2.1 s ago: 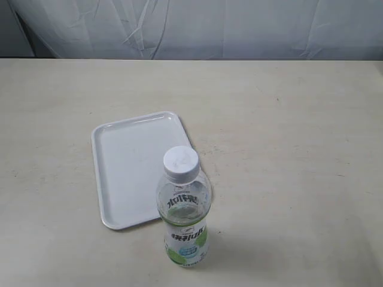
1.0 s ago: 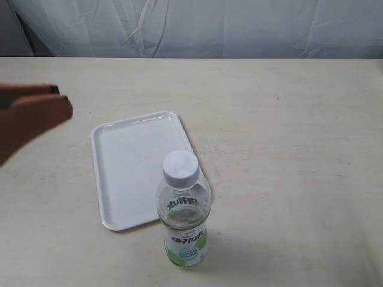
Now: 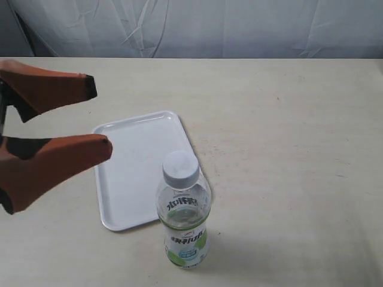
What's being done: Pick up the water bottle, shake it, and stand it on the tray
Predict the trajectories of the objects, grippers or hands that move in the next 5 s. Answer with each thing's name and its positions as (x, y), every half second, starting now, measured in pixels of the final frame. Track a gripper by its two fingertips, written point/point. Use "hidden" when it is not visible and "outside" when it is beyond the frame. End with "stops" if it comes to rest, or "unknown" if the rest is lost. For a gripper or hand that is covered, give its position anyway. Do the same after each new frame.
clear water bottle with white cap: (184, 210) (184, 210) (184, 210) (184, 210) (184, 210) (184, 210) (186, 210) (184, 197) (161, 140) (138, 83) (125, 69)
robot's left gripper: (105, 86)/(119, 142) (166, 129)/(176, 196) (182, 131)/(195, 187) (191, 149)/(203, 205) (185, 147)/(200, 200) (191, 173)/(204, 220) (193, 195)/(206, 237) (194, 195)/(207, 231) (182, 144)/(198, 181) (142, 105)/(171, 130) (113, 34)/(153, 56)

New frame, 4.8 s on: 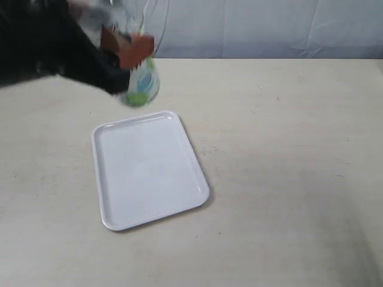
clear water bottle with white cap: (124, 49) (126, 98) (86, 77) (142, 97) (121, 98) (113, 93) (121, 89) (137, 69) (141, 60) (133, 73) (125, 92)
robot's left gripper: (114, 30)/(154, 54) (118, 79)/(154, 97) (82, 69)/(122, 81) (133, 86)/(167, 101) (95, 73)/(134, 87) (100, 93)/(136, 107) (114, 80)/(149, 93) (128, 52)/(164, 66) (150, 48)/(181, 71) (118, 21)/(158, 29) (109, 82)/(145, 90)

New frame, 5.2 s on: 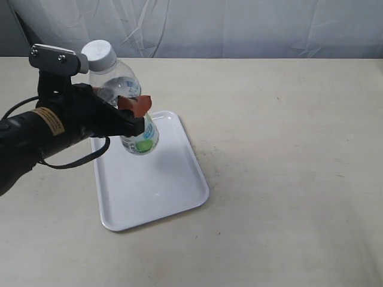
clear water bottle with white cap: (122, 99) (132, 114) (136, 121) (138, 123) (139, 124) (140, 125) stops
robot's left gripper: (116, 91)/(151, 99) (125, 105)/(158, 115) (129, 112)/(161, 123) (131, 115)/(162, 127) (132, 116)/(163, 127) (134, 117)/(165, 129) (133, 118)/(170, 134) (132, 109)/(176, 130) (130, 94)/(176, 117) (112, 45)/(163, 73) (84, 54)/(88, 56)

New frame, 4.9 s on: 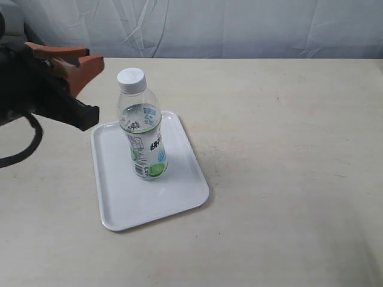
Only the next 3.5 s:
robot's left gripper: (93, 53)/(106, 60) (24, 37)/(24, 37) outside outside outside outside outside outside

